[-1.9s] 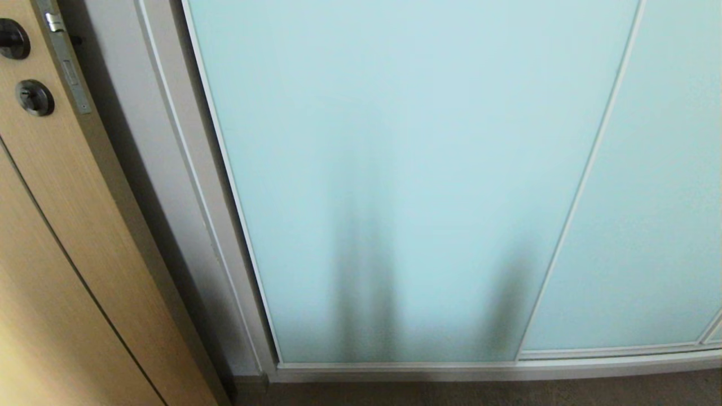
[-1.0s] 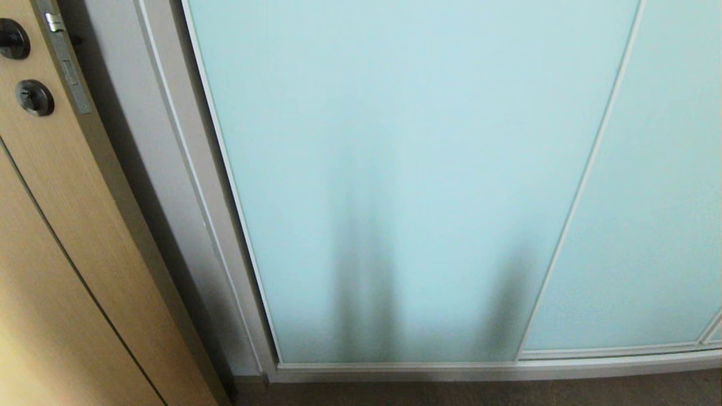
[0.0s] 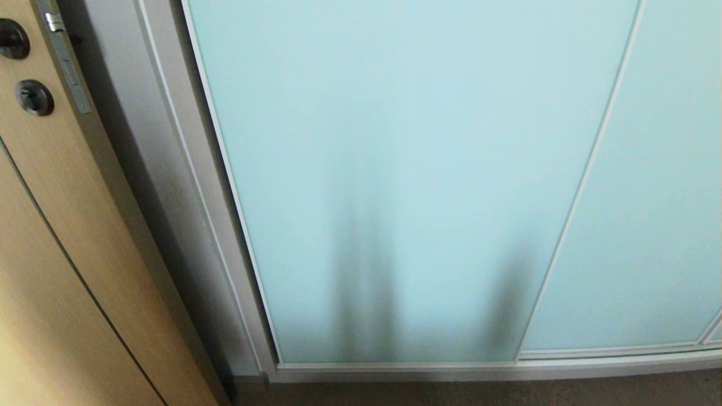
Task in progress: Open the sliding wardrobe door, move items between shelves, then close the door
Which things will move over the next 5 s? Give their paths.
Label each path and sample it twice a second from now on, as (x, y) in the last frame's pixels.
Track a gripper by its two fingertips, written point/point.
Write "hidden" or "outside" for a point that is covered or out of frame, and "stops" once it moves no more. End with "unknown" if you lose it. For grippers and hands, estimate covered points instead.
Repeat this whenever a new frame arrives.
pale blue sliding wardrobe door: (406, 166) (406, 166) (406, 166) (406, 166) (406, 166) (406, 166) (406, 166) (408, 166) (410, 166) (413, 166) (434, 166)
robot's left gripper: outside (9, 71)/(11, 71) (97, 97)/(98, 97) (146, 114)/(147, 114) (166, 121)/(167, 121) (177, 132)/(178, 132) (189, 138)/(189, 138) (198, 143)/(199, 142) (206, 147)/(207, 147) (225, 151)/(225, 151) (249, 151)/(250, 151)

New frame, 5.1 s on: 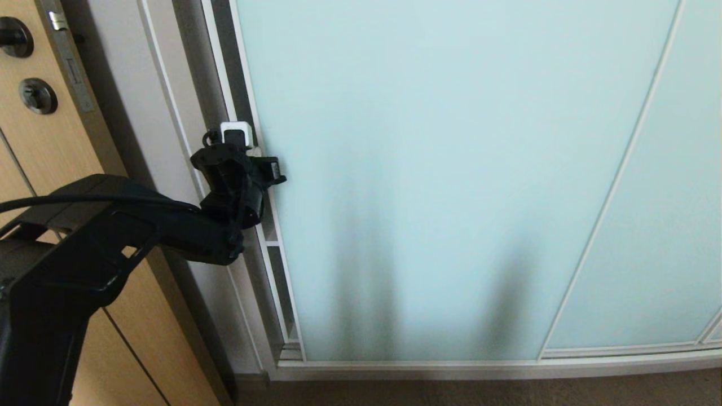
pale blue sliding wardrobe door: (442, 166) (500, 168) (547, 173) (581, 179) (610, 187) (632, 198) (648, 211) (658, 221) (665, 229) stops
robot's left gripper: (261, 152)/(262, 152) (319, 158)/(320, 158) (347, 147)/(347, 147) (276, 136)/(277, 136) (114, 159)/(116, 159) outside outside outside outside stops

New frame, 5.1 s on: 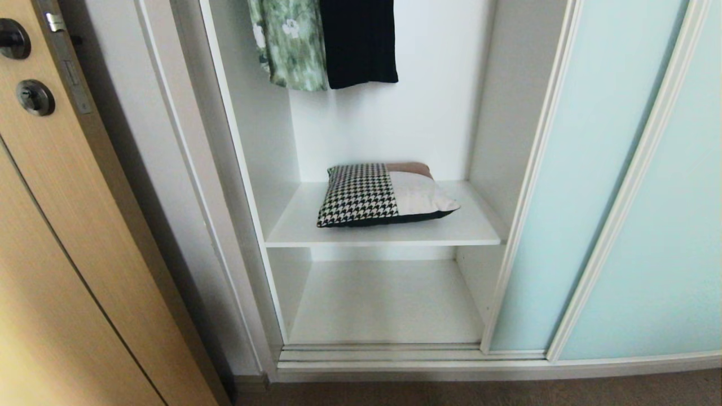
pale blue sliding wardrobe door: (668, 232) (671, 273) (673, 306) (675, 320) stops
houndstooth patchwork pillow: (384, 195) (384, 206) (385, 215) stops
robot's right gripper: outside outside outside outside outside outside outside (694, 171)/(694, 171) (529, 188)/(530, 188) (475, 218)/(486, 221) (455, 228)/(481, 238)

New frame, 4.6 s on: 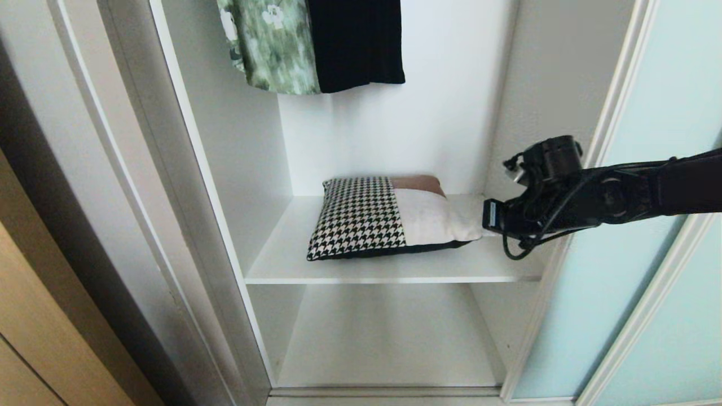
houndstooth patchwork pillow: (386, 219) (386, 219) (386, 219) (386, 219) (386, 218) (390, 221) (398, 226) (402, 227) stops
robot's left gripper: outside outside outside outside outside outside outside outside (5, 374)/(6, 374) (182, 228)/(183, 228) (309, 242)/(311, 241)
robot's right gripper: (468, 220)/(483, 225) (454, 227)/(481, 238) (449, 217)/(478, 231) (443, 217)/(470, 235) (447, 219)/(460, 227) (453, 230)/(456, 232) (464, 243)/(467, 245) (469, 242)/(472, 244) (476, 242)/(478, 243) (478, 241)/(480, 243) (482, 236)/(484, 238)

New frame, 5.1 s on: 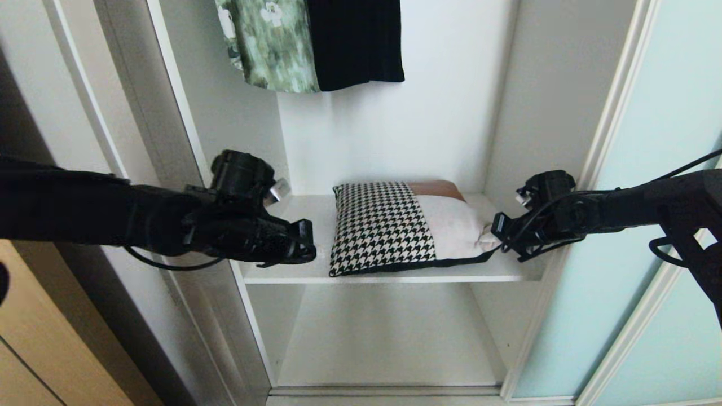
houndstooth patchwork pillow: (408, 228) (408, 228) (408, 228) (408, 228) (408, 228) (407, 229) (408, 233) (415, 245) (423, 262) (431, 286) (436, 313)
robot's left gripper: (314, 247)/(318, 246) (315, 264)/(339, 255) (326, 251)/(353, 241) (332, 251)/(360, 242) (339, 249)/(357, 243) (344, 250)/(345, 250) (343, 249)/(344, 249) (341, 241)/(342, 240) (330, 244)/(332, 244) (316, 263)/(318, 263) (317, 273)/(319, 273)
robot's right gripper: (482, 236)/(484, 238) (480, 237)/(482, 239) (478, 239)/(481, 241) (477, 238)/(479, 240) (477, 239)/(479, 241) (473, 240)/(476, 242) (473, 245)/(475, 247) (481, 250)/(483, 252) (498, 253)/(501, 255) (515, 265)/(517, 267) (531, 287)/(533, 289)

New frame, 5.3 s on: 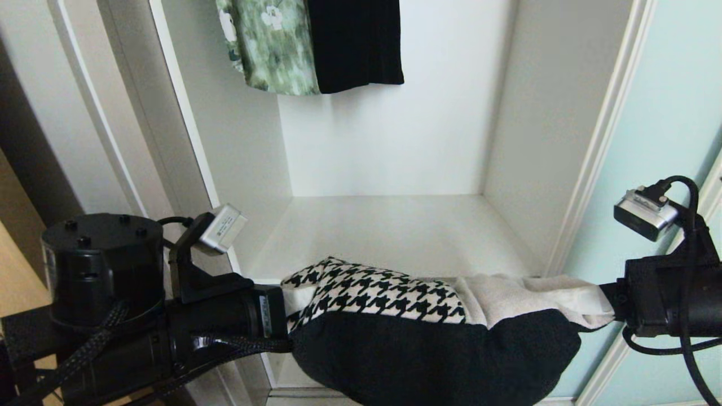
pale blue sliding wardrobe door: (675, 320) (674, 318) (672, 277) (666, 228) (659, 205) (660, 205) (667, 207) (670, 217) stops
houndstooth patchwork pillow: (440, 336) (434, 338) (433, 333) (434, 332) (433, 331) (429, 330) (427, 327) (426, 323) (426, 320) stops
robot's left gripper: (317, 283)/(319, 283) (319, 293)/(321, 293) (325, 288)/(327, 289) (325, 286)/(327, 286) (322, 280)/(324, 280) (322, 283)/(324, 283) (323, 285)/(325, 286) (325, 286)/(327, 286) (329, 289)/(331, 289) stops
robot's right gripper: (534, 290)/(535, 292) (521, 293)/(523, 294) (516, 290)/(517, 292) (516, 290)/(518, 291) (515, 290)/(517, 291) (509, 289)/(511, 290) (503, 287)/(505, 289) (497, 289)/(499, 290) (493, 281)/(495, 283) stops

